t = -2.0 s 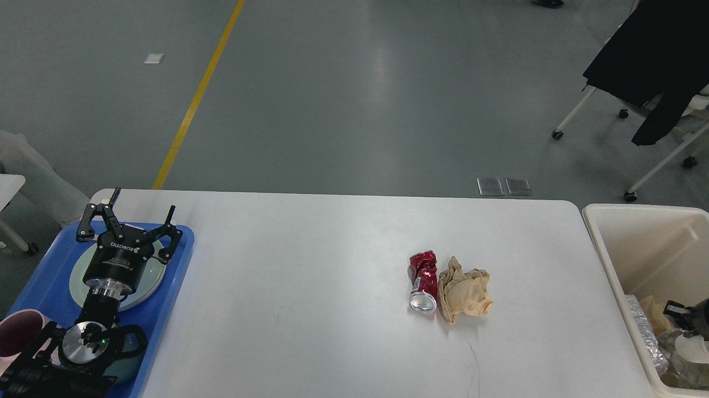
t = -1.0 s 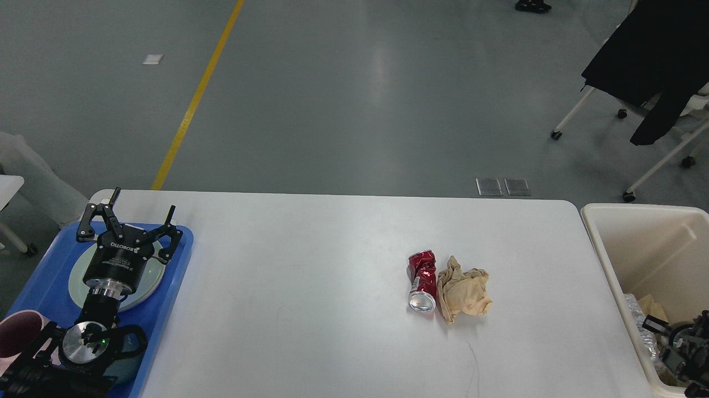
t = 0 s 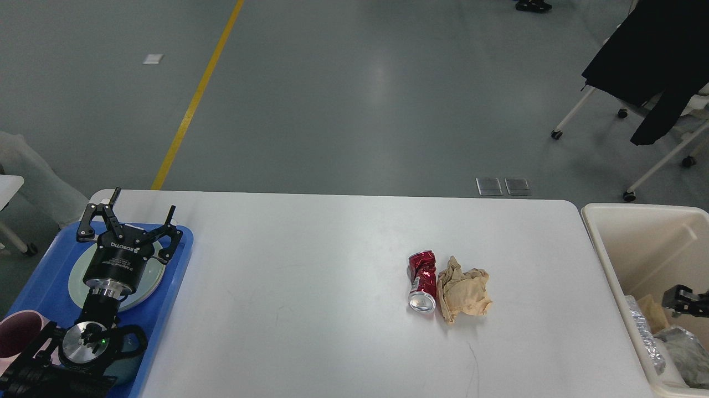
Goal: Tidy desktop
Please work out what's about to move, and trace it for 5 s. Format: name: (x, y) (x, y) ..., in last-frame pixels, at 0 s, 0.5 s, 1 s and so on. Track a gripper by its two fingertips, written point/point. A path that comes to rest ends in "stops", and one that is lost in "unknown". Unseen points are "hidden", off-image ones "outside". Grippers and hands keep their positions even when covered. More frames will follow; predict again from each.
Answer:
crumpled brown paper: (464, 291) (464, 291) (464, 291) (464, 291) (464, 291) (464, 291) (467, 291) (477, 294) (520, 287) (566, 271) (622, 274)
robot's right gripper: (682, 319)/outside (639, 244)/(707, 245) (529, 238)/(588, 222) (481, 257)/(535, 246) (446, 271)/(491, 265) (448, 290)/(490, 287) (463, 292)/(470, 292) (475, 300)/(475, 300) (496, 299)/(496, 299) (559, 265)/(559, 265) (602, 268)/(602, 268)

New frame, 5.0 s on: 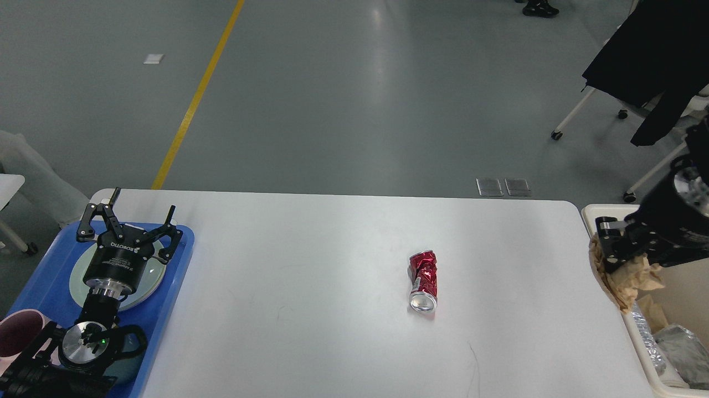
crumpled brown paper: (626, 274) (696, 298) (688, 312) (679, 326) (678, 339) (682, 348) (686, 349) (686, 349) (686, 349) (686, 349) hidden
robot's right gripper: (609, 268)/(609, 268) (696, 294)/(696, 294) (679, 349)/(679, 349) (654, 349)/(704, 364) (652, 335)/(706, 351) (668, 330)/outside (692, 294)/outside (596, 239)/(661, 235) (513, 235)/(577, 226) (411, 250)/(457, 247) (402, 269)/(442, 272)

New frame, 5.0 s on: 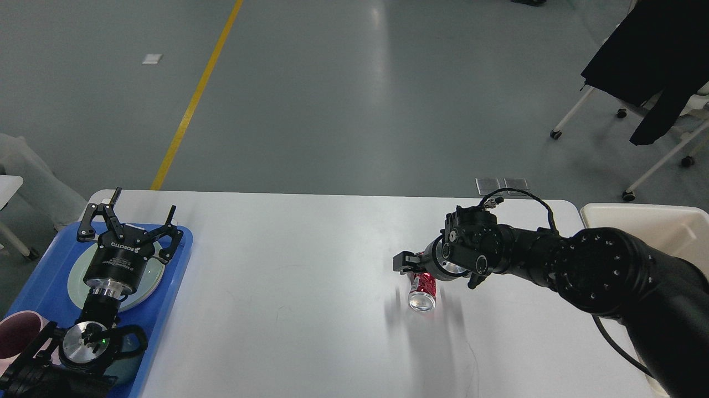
crushed red can: (422, 282) (422, 282) (422, 284) (428, 285) (492, 262) (588, 269) (625, 291) (664, 324) (684, 348) (681, 348) (666, 337)
robot's right gripper: (404, 269)/(444, 272) (411, 278)/(448, 280) (423, 287)/(423, 287) (419, 286)/(419, 286) (490, 268)/(490, 268) (579, 276)/(579, 276) (662, 286)/(662, 286) (698, 323)/(698, 323) (688, 347)/(688, 347) (666, 336)/outside (670, 327)/outside

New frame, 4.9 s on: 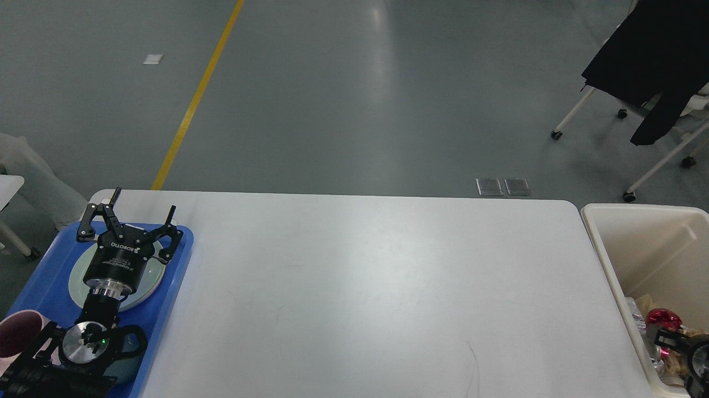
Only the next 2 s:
robot's right gripper: (667, 330)/outside (692, 274)/outside (678, 140)/(645, 177) (653, 178)/(608, 204) (640, 178)/(593, 201)

